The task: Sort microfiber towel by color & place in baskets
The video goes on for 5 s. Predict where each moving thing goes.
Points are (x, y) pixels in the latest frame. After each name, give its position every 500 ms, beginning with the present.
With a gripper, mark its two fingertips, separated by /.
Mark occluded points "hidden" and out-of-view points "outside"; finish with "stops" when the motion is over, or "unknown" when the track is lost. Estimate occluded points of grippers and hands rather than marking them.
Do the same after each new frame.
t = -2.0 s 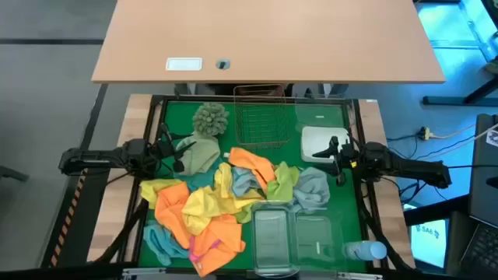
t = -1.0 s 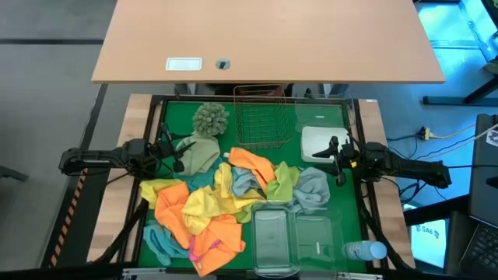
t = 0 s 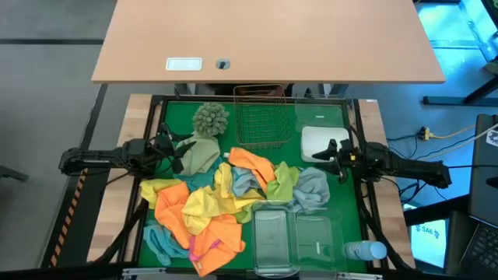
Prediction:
lime green towel: (283, 181) (283, 181) (283, 181) (283, 181) (283, 181) (284, 182) (286, 184) (293, 166) (300, 147) (308, 126) (319, 103)
robot's right gripper: (315, 164)/(313, 156) (313, 154)/(311, 145) (287, 164)/(286, 154) (282, 169)/(280, 159) (280, 172)/(279, 163) (284, 178)/(282, 169) (292, 178)/(290, 173) (292, 170)/(292, 170) (298, 143)/(298, 143) (315, 103)/(315, 103) (334, 80)/(334, 80)

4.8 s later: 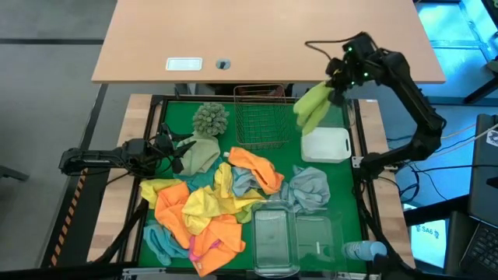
lime green towel: (314, 106) (328, 100) (326, 96) (324, 114) stops
robot's right gripper: (327, 85)/(327, 85) (342, 70)/(342, 70) (342, 72)/(342, 72) (333, 98)/(333, 98) (332, 101)/(333, 100) (335, 104)/(339, 98) (319, 110)/(322, 105) (306, 152)/(306, 144) (310, 184)/(308, 174) (318, 191)/(317, 182) (325, 197)/(323, 188)

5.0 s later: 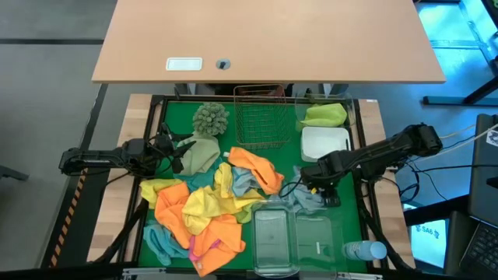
gray-blue towel: (306, 191) (304, 191) (303, 191) (302, 189) (290, 161) (279, 128) (269, 96) (267, 100) (251, 119) (257, 127) (258, 128)
robot's right gripper: (325, 197)/(323, 188) (316, 199)/(314, 191) (316, 198)/(316, 197) (314, 190)/(314, 190) (293, 150)/(293, 150) (283, 80)/(283, 80) (282, 39)/(282, 39) (258, 87)/(258, 86) (244, 104)/(244, 104) (260, 102)/(260, 102) (264, 102)/(264, 100)

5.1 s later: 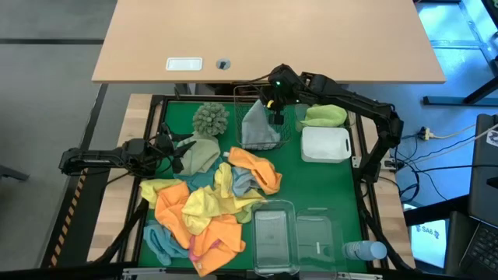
orange towel: (258, 168) (258, 168) (258, 168) (258, 168) (258, 168) (258, 168) (264, 168) (271, 167) (304, 146) (334, 117) (353, 118)
robot's left gripper: (194, 135)/(196, 141) (188, 134)/(189, 140) (198, 157)/(197, 164) (203, 169)/(202, 176) (203, 169)/(202, 176) (203, 169)/(202, 176) (203, 169)/(202, 176) (204, 168)/(202, 174) (204, 165)/(203, 171) (204, 161)/(203, 168) (204, 160)/(204, 167)
robot's right gripper: (264, 102)/(265, 97) (268, 121)/(268, 106) (274, 172)/(273, 158) (283, 181)/(282, 167) (280, 184)/(278, 171) (278, 184)/(277, 178) (278, 178)/(278, 177) (300, 156)/(300, 156) (334, 116)/(334, 116) (365, 78)/(365, 78) (373, 87)/(373, 87)

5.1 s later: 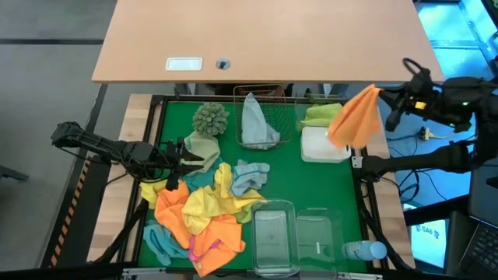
orange towel: (356, 120) (332, 131) (329, 136) (322, 143) (320, 148) stops
robot's right gripper: (370, 91)/(370, 90) (350, 97)/(350, 97) (345, 110)/(345, 110) (334, 129)/(334, 129) (333, 144)/(333, 144) (330, 144)/(330, 144) (332, 142)/(332, 142) (332, 143)/(334, 139) (336, 142)/(340, 133) (322, 153)/(325, 145) (314, 153)/(318, 144)

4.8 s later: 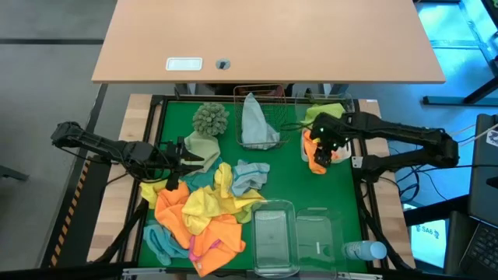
robot's left gripper: (204, 160)/(204, 167) (204, 160)/(204, 167) (204, 160)/(203, 167) (204, 160)/(204, 167) (204, 160)/(204, 167) (204, 160)/(204, 167) (204, 160)/(204, 167) (204, 160)/(204, 167) (204, 160)/(204, 167) (197, 158)/(197, 164) (180, 180)/(181, 184)
robot's right gripper: (314, 155)/(318, 146) (309, 164)/(312, 155) (306, 171)/(308, 162) (314, 164)/(319, 155) (315, 161)/(318, 155) (325, 153)/(325, 152) (329, 140)/(330, 140) (324, 143)/(325, 143) (323, 148)/(326, 141) (323, 142)/(327, 133) (316, 150)/(320, 142)

